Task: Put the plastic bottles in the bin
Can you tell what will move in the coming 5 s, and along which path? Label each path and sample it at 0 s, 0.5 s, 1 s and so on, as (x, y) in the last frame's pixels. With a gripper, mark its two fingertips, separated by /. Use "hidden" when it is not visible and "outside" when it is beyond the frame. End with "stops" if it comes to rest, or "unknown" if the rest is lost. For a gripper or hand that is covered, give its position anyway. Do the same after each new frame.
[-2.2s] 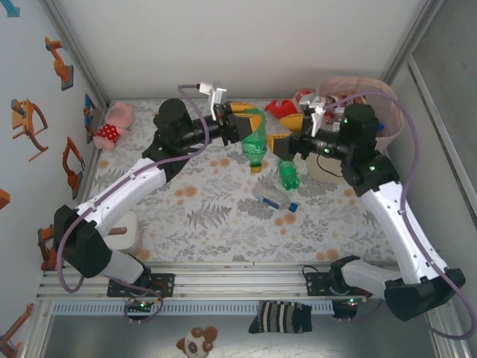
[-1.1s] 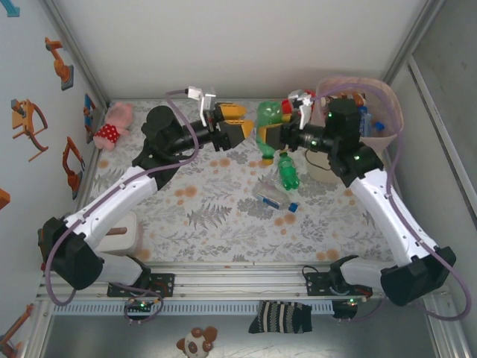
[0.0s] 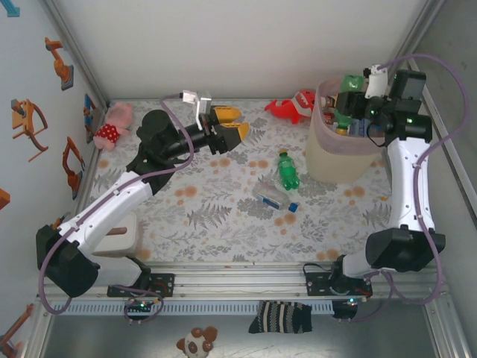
green bottle with yellow cap 1: (347, 104) (339, 116) (335, 121) stops
robot's left gripper: (240, 113)/(247, 128) (240, 114)/(248, 129) (239, 115)/(247, 129) (236, 115)/(245, 130) (234, 118)/(243, 132) (233, 121)/(243, 133) (224, 138)/(237, 147) (210, 144)/(225, 151) (195, 150)/(210, 156) stops
robot's right gripper: (338, 98)/(352, 98) (329, 116)/(342, 115) (323, 123)/(340, 121) (330, 102)/(346, 101) (320, 109)/(332, 109) (326, 108)/(341, 107) (295, 119)/(310, 116) (264, 161)/(277, 153) (253, 190)/(264, 175) (257, 199)/(265, 186) (258, 192)/(265, 183)

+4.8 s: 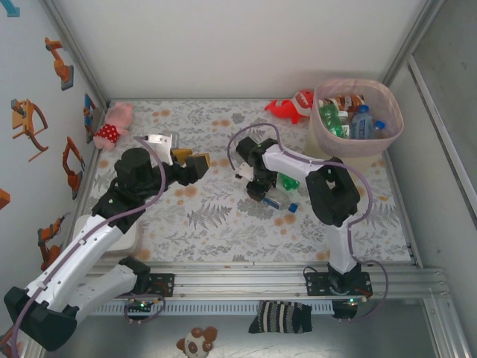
clear bottle with blue cap: (275, 198) (278, 184) (296, 151) (351, 102) (358, 108) (353, 122) (353, 123) (352, 122) (352, 124) (351, 125) hidden
robot's left gripper: (192, 150)/(208, 156) (192, 150)/(208, 156) (198, 147)/(213, 153) (200, 145)/(215, 150) (202, 143)/(216, 149) (205, 143)/(219, 148) (206, 143)/(219, 148) (206, 143)/(219, 147) (204, 142)/(218, 147) (204, 142)/(217, 147) (201, 145)/(215, 149)
robot's right gripper: (258, 197)/(264, 187) (259, 177)/(268, 168) (282, 135)/(293, 130) (345, 86)/(360, 85) (359, 85)/(373, 86) (346, 115)/(359, 116) (344, 109)/(360, 110) (349, 99)/(364, 100) (343, 107)/(351, 107) (327, 102)/(335, 102) (324, 107)/(330, 107)

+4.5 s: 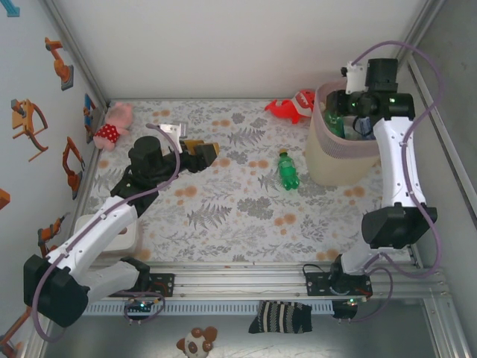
green bottle with yellow cap 1: (333, 122) (336, 126) (339, 130) (341, 132) hidden (341, 132) (341, 132) (341, 132) (341, 132) hidden (341, 132)
green bottle with yellow cap 2: (288, 170) (288, 170) (288, 170) (288, 170) (288, 170) (288, 170) (288, 170) (288, 170) (289, 161) (292, 133) (347, 110)
robot's right gripper: (328, 102)/(337, 102) (324, 107)/(330, 107) (331, 124)/(337, 124) (332, 117)/(338, 116) (287, 121)/(294, 119) (268, 145)/(279, 140) (274, 156)/(285, 150) (278, 156)/(286, 152) (278, 150)/(285, 147) (278, 115)/(286, 113) (334, 77)/(345, 76)

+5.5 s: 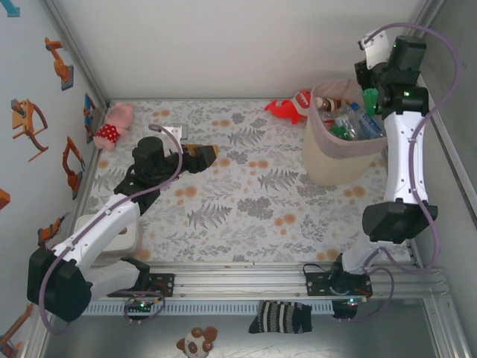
green bottle with yellow cap 2: (371, 94) (361, 95) (358, 100) (355, 95) (355, 99) (356, 103) (357, 108) (358, 108) (358, 108) (359, 101) (359, 101)
robot's right gripper: (360, 63)/(370, 59) (340, 75)/(346, 68) (334, 92)/(346, 78) (354, 59)/(364, 59) (339, 76)/(344, 79) (345, 92)/(351, 95) (354, 88)/(361, 91) (349, 91)/(355, 94) (385, 101)/(392, 105) (375, 116)/(380, 121) (379, 124)/(390, 132)

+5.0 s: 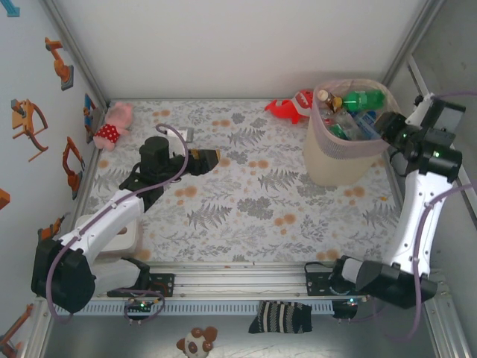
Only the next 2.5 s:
green bottle with yellow cap 1: (338, 132) (338, 132) (338, 132) (336, 122) stops
clear bottle with blue cap: (347, 125) (347, 125) (347, 125) (345, 116) stops
brown-labelled bottle: (332, 102) (332, 102) (332, 102) (332, 93) stops
robot's left gripper: (205, 152)/(219, 154) (173, 157)/(198, 159) (142, 172)/(169, 173) (132, 172)/(158, 172) (141, 168)/(165, 170) (142, 167)/(165, 169)
robot's right gripper: (380, 120)/(390, 127) (340, 175)/(367, 183) (322, 182)/(347, 184) (320, 170)/(344, 172) stops

